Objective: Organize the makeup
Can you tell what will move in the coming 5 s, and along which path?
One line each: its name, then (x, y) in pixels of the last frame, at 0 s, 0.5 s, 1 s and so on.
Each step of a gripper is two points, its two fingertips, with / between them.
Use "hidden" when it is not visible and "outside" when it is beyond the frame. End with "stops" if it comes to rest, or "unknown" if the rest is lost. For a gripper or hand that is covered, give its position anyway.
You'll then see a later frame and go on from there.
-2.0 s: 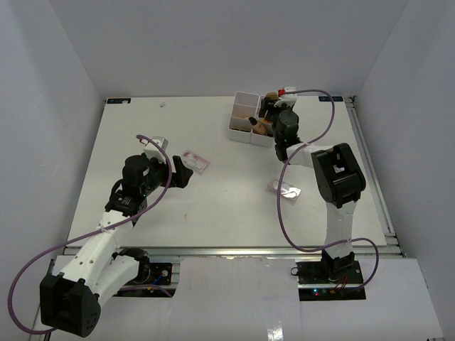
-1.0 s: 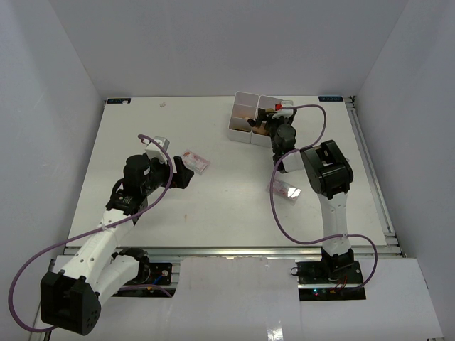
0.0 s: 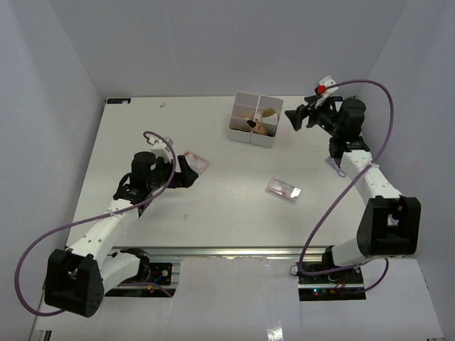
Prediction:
shiny clear eyeshadow palette: (284, 189) (284, 189) (284, 189) (284, 189) (284, 189) (281, 191) (276, 186) (272, 183) (271, 184) (269, 190) (263, 193)
robot's left gripper: (179, 174)/(197, 175) (182, 173)/(199, 175) (184, 172)/(201, 176) (184, 172)/(201, 176) (185, 173)/(201, 176) (200, 177)/(211, 181) (235, 184)/(246, 185) (260, 176)/(271, 176) (270, 178)/(272, 178) (268, 181)/(270, 181) (259, 183)/(261, 185)
robot's right gripper: (285, 112)/(303, 99) (302, 172)/(315, 159) (283, 194)/(292, 178) (279, 199)/(289, 183) (281, 200)/(291, 184) (282, 198)/(290, 187) (277, 192)/(284, 179) (276, 194)/(283, 180) (277, 194)/(284, 181) (275, 196)/(285, 178) (276, 205)/(278, 180)

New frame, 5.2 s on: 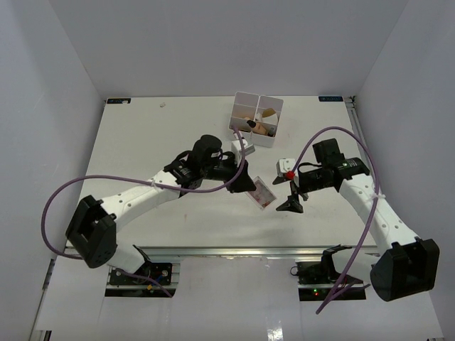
shiny clear eyeshadow palette: (261, 193) (258, 198) (258, 198) (259, 198) (259, 198) (259, 197) (260, 194) (263, 157) (267, 103) (271, 90) (272, 93)
robot's left gripper: (255, 185)/(256, 188) (252, 191)/(253, 194) (252, 191)/(253, 194) (253, 191)/(254, 194) (253, 191)/(254, 194) (255, 187)/(256, 194) (246, 171)/(253, 188) (209, 173)/(225, 189) (196, 170)/(216, 183) (191, 170)/(211, 181) (190, 170)/(210, 181)
robot's right gripper: (275, 208)/(272, 184) (266, 201)/(262, 182) (260, 197)/(258, 184) (257, 195)/(256, 185) (256, 194)/(255, 187) (255, 192)/(255, 189) (257, 190)/(257, 187) (261, 147)/(262, 144) (265, 94)/(267, 92) (270, 80)/(271, 78) (273, 86)/(275, 84)

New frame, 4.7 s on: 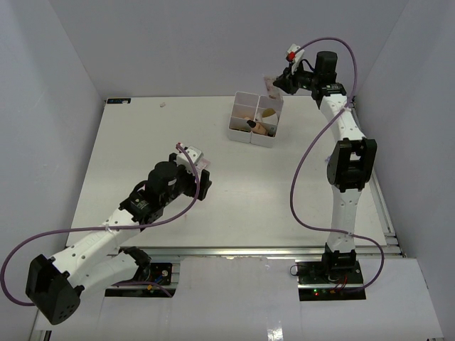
shiny clear eyeshadow palette: (272, 88) (271, 96) (269, 108) stops
pink patterned makeup palette: (196, 162) (196, 162) (196, 162) (196, 162) (196, 162) (196, 162) (196, 162) (196, 162) (196, 162) (198, 167) (220, 173)
robot's left gripper: (191, 170)/(211, 181) (191, 170)/(210, 181) (191, 171)/(210, 180) (186, 175)/(204, 169) (182, 168)/(200, 156) (185, 165)/(202, 153) (187, 167)/(203, 155) (188, 170)/(204, 159) (190, 169)/(203, 159) (190, 170)/(202, 161) (208, 173)/(222, 170)
robot's right gripper: (273, 82)/(275, 80) (272, 88)/(273, 86) (268, 102)/(277, 91) (283, 152)/(292, 135) (284, 175)/(295, 160) (285, 177)/(296, 163) (288, 176)/(299, 162) (289, 176)/(300, 162) (290, 177)/(301, 163) (290, 178)/(301, 165) (292, 170)/(302, 157)

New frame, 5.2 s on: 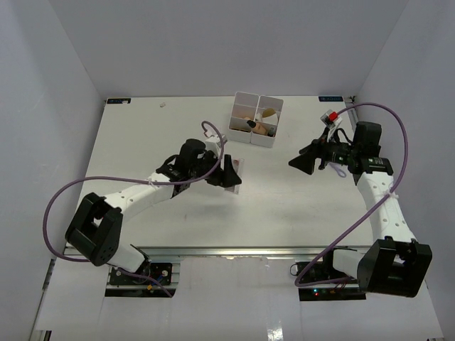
pink patterned makeup palette: (234, 175) (265, 176) (275, 173) (277, 170) (276, 167) (275, 140) (275, 98) (274, 97) (273, 94) (271, 98) (270, 105)
robot's left gripper: (229, 177)/(241, 180) (262, 175)/(272, 187) (270, 167)/(282, 179) (269, 166)/(281, 179) (269, 163)/(283, 178) (242, 145)/(260, 160) (196, 169)/(214, 180) (191, 166)/(211, 178) stops
robot's right gripper: (288, 162)/(299, 151) (277, 147)/(289, 146) (272, 159)/(284, 158) (279, 158)/(281, 158) (279, 156)/(281, 156) (279, 133)/(281, 131) (274, 86)/(276, 83) (273, 87)/(275, 85) (272, 85)/(273, 82) (269, 88)/(271, 86) (274, 95)/(275, 92)

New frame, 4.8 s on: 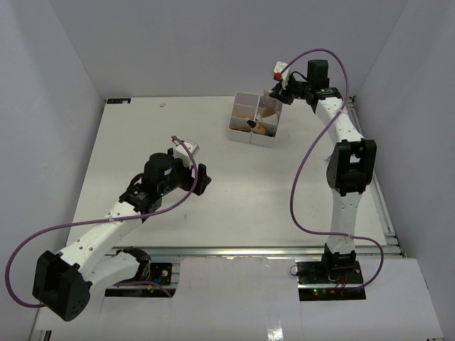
purple eyelash curler: (337, 165) (337, 165) (337, 165) (337, 165) (337, 165) (337, 165) (337, 165) (336, 165) (332, 157) (312, 158) (297, 161)
robot's left gripper: (191, 167)/(210, 178) (191, 167)/(210, 178) (192, 168)/(211, 178) (199, 169)/(216, 180) (200, 172)/(217, 182) (199, 173)/(216, 182) (201, 173)/(217, 183) (201, 173)/(217, 183) (206, 172)/(220, 183) (244, 177)/(250, 190) (271, 168)/(278, 179)
robot's right gripper: (270, 94)/(271, 91) (273, 98)/(276, 90) (276, 112)/(287, 97) (324, 134)/(345, 129) (329, 169)/(345, 156) (331, 169)/(343, 159) (331, 173)/(340, 166) (333, 171)/(337, 168) (331, 166)/(333, 165) (308, 161)/(309, 160) (292, 165)/(292, 164)

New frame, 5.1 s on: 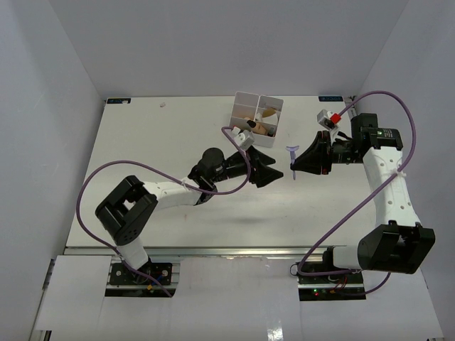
purple eyelash curler: (293, 161) (290, 167) (289, 163) (289, 153) (292, 149) (293, 149) (288, 148) (272, 133) (246, 99) (244, 93) (247, 96)
robot's left gripper: (276, 161)/(283, 174) (278, 151)/(286, 168) (266, 167)/(275, 183) (281, 166)/(294, 182) (284, 154)/(295, 163) (293, 156)/(294, 156) (290, 158)/(290, 158) (267, 141)/(267, 141) (239, 102)/(239, 102) (241, 101)/(241, 101) (242, 104)/(242, 104)
robot's right gripper: (290, 166)/(290, 164) (287, 171)/(287, 170) (286, 168)/(286, 166) (284, 156)/(285, 154) (287, 153)/(288, 151) (287, 154)/(288, 152) (283, 161)/(297, 146) (288, 177)/(303, 158) (292, 188)/(304, 166) (295, 193)/(307, 171) (298, 192)/(310, 171)

